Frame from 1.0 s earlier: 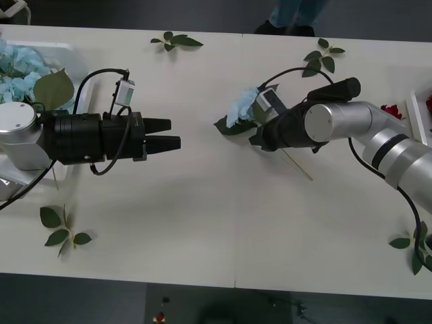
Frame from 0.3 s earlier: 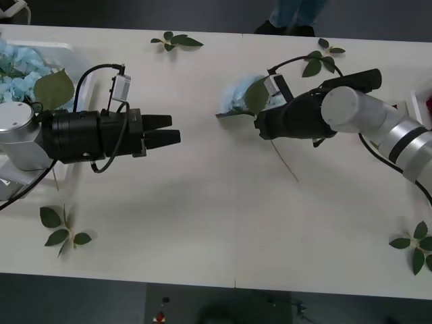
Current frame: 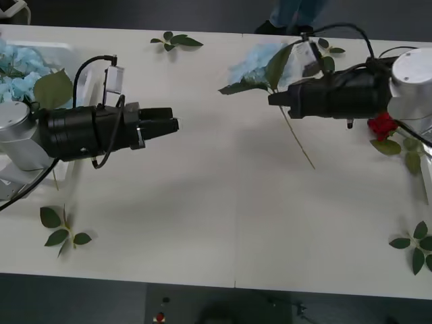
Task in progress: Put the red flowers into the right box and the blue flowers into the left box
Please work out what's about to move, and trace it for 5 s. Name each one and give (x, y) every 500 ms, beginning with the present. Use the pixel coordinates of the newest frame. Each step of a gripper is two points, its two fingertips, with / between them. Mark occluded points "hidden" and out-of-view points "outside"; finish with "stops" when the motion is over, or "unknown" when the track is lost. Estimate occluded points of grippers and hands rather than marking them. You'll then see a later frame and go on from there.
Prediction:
blue hydrangea flower: (267, 76) (251, 40) (224, 24) (223, 23) (222, 23) (200, 35) (153, 32) (81, 18) hidden (8, 71) (13, 85)
robot's left gripper: (177, 124)/(173, 113) (169, 82)/(177, 84) (198, 121)/(205, 118) (251, 155)/(247, 147) (269, 130)/(262, 128) (250, 124)/(250, 124) (190, 104)/(190, 104) (117, 43)/(117, 43) outside outside outside
robot's right gripper: (269, 100)/(269, 100) (254, 78)/(254, 78) (218, 64)/(219, 64) (215, 64)/(216, 63) (215, 64)/(216, 63) (215, 64)/(216, 63) (211, 66)/(219, 61) (279, 84)/(294, 66) (354, 75)/(359, 58) (383, 105)/(374, 85) (388, 79)/(375, 57)

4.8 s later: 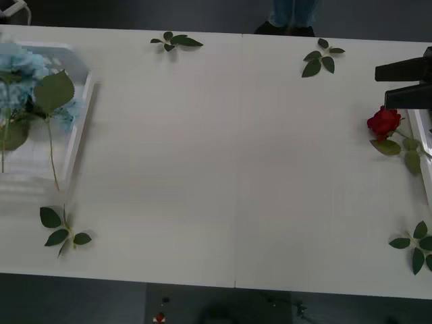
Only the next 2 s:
blue hydrangea flower: (13, 81) (12, 91) stops
robot's left gripper: outside (71, 113)/(50, 107) (134, 139)/(128, 121) (88, 95)/(89, 69) (89, 99)/(88, 72)
robot's right gripper: (386, 97)/(376, 75) (388, 77)/(375, 55) (386, 80)/(373, 59) stops

